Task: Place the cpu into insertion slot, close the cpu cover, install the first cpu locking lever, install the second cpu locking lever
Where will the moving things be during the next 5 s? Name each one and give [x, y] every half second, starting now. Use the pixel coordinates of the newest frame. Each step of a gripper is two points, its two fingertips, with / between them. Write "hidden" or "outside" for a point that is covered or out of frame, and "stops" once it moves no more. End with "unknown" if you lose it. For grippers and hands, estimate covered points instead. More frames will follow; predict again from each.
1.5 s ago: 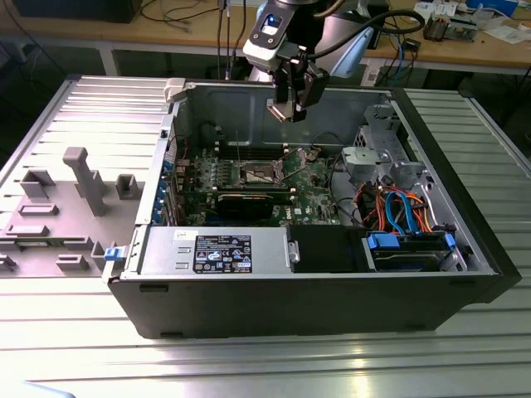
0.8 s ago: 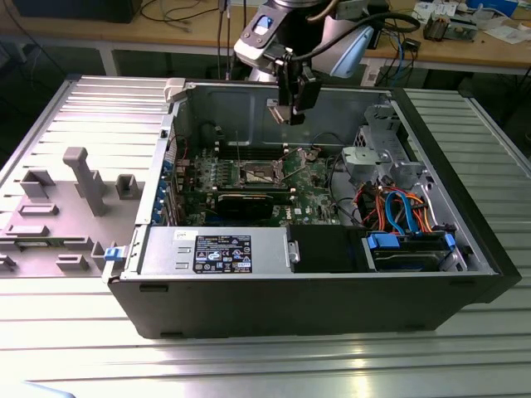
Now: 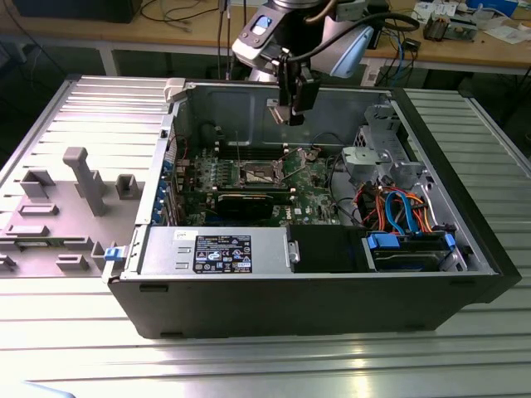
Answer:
gripper: [294, 124]/[286, 108] [294, 124]/[286, 108] [293, 125]/[287, 109] [292, 126]/[286, 110] [292, 126]/[286, 110] [291, 129]/[286, 113] [290, 130]/[286, 114] stops

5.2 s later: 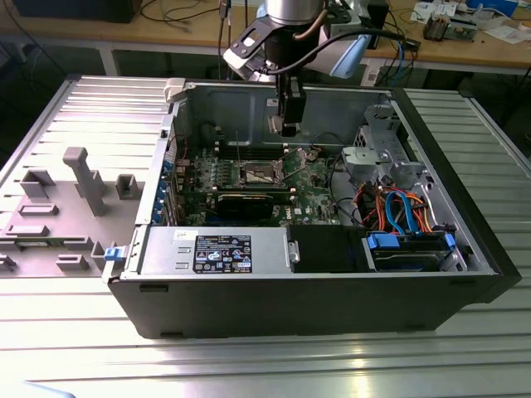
silver CPU chip: [284, 124] [283, 129] [283, 131] [283, 132] [283, 132] [283, 133] stops
gripper: [288, 135]/[284, 119] [287, 139]/[284, 123] [286, 142]/[284, 126] [286, 142]/[284, 126] [286, 143]/[284, 126] [286, 143]/[284, 127] stops

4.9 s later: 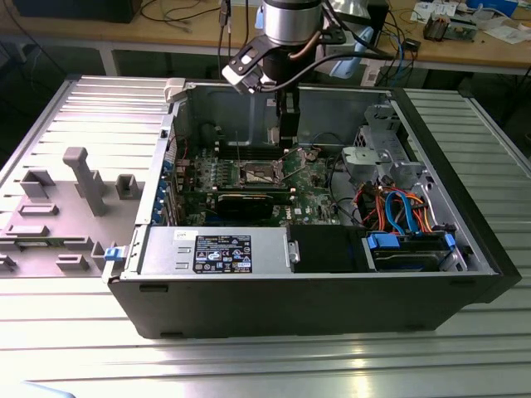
silver CPU chip: [283, 137] [282, 138] [282, 139] [281, 140] [281, 142] [278, 143] [275, 144] [273, 144] [272, 146] [270, 148] [269, 149]
gripper: [285, 147]/[283, 131] [285, 147]/[283, 131] [285, 149]/[283, 133] [284, 150]/[283, 133] [283, 153]/[282, 137] [281, 154]/[279, 138] [277, 154]/[276, 138] [275, 153]/[274, 137] [274, 155]/[273, 140] [273, 158]/[271, 142] [271, 160]/[269, 144]

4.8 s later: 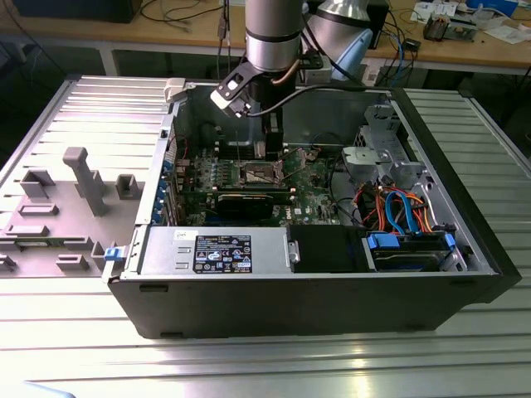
silver CPU chip: [269, 149] [269, 149] [268, 150] [268, 150] [268, 151] [267, 152] [267, 153] [267, 153] [266, 155] [265, 158] [264, 161]
gripper: [271, 159]/[269, 143] [271, 160]/[269, 144] [271, 160]/[269, 144] [271, 160]/[269, 144] [270, 161]/[269, 145] [270, 162]/[269, 146] [270, 162]/[269, 146] [270, 162]/[269, 146] [269, 164]/[269, 148] [268, 167]/[268, 151] [267, 170]/[265, 154]

